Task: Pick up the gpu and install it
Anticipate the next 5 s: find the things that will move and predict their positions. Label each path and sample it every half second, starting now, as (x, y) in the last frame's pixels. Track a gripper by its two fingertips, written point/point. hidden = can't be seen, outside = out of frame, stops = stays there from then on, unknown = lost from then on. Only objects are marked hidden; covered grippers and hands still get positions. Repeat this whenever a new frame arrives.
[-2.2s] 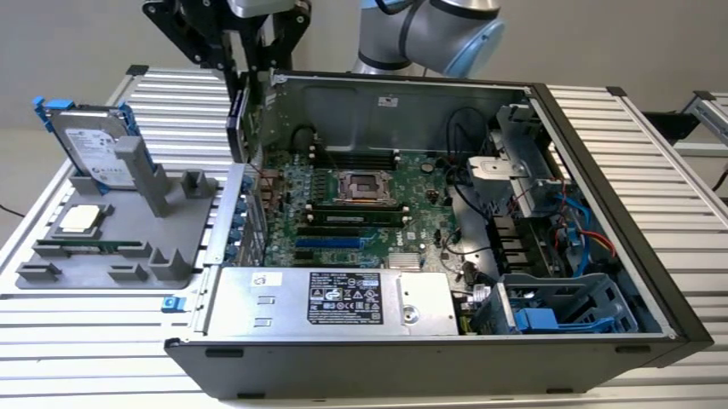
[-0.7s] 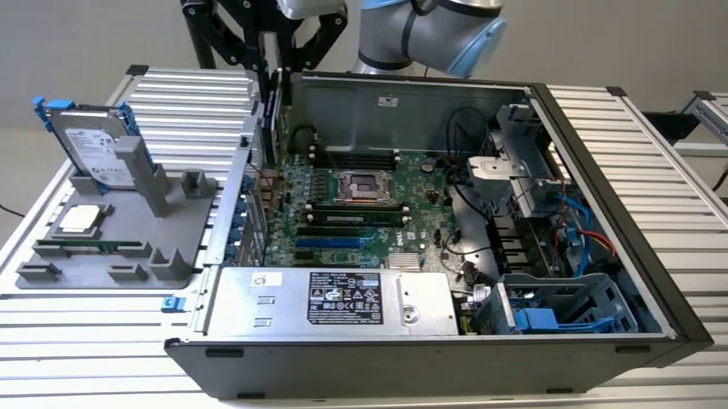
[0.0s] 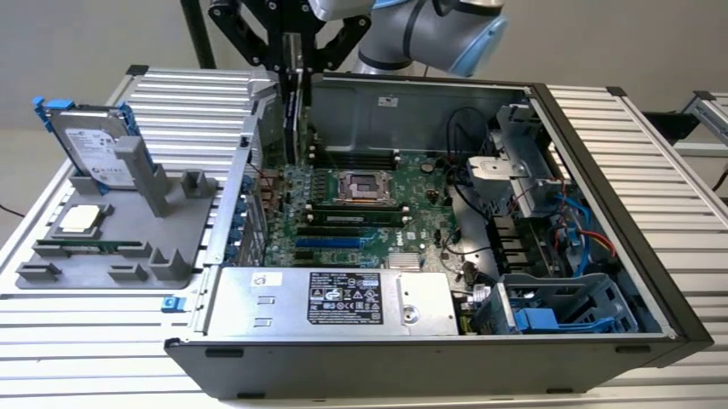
graphics card with black cooler: (295, 112) (308, 112) (321, 113) (333, 114) (345, 114) (354, 114) (364, 114) (369, 114) stops
gripper: (297, 101)/(297, 101) (309, 101)/(309, 101) (321, 102)/(321, 102) (332, 102)/(332, 102) (343, 102)/(343, 102) (353, 103)/(353, 103) (362, 103)/(362, 103) (368, 103)/(368, 103) stops

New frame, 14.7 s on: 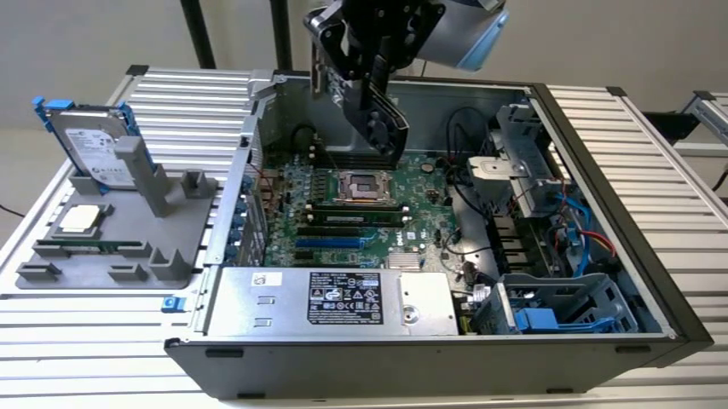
graphics card with black cooler: (363, 106) (361, 105) (360, 104) (358, 103) (357, 103) (355, 102) (353, 102) stops

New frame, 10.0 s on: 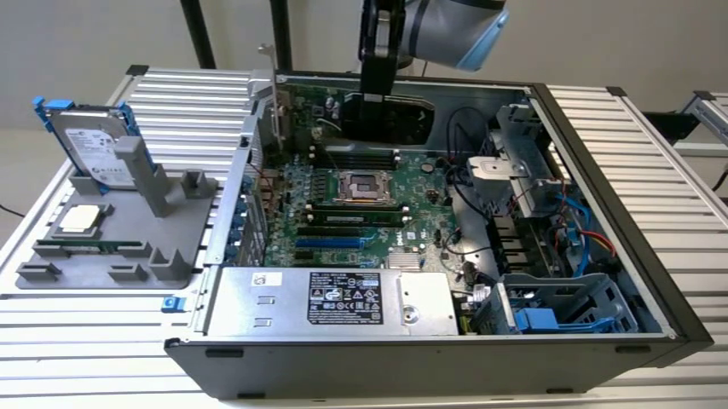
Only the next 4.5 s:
graphics card with black cooler: (353, 115) (355, 117) (355, 118) (355, 119) (355, 122) (355, 124) (355, 127) (355, 130) stops
gripper: (369, 113)/(369, 113) (371, 116)/(371, 116) (371, 117)/(371, 117) (371, 117)/(371, 117) (371, 120)/(371, 120) (371, 123)/(371, 123) (370, 126)/(370, 126) (370, 128)/(370, 128) stops

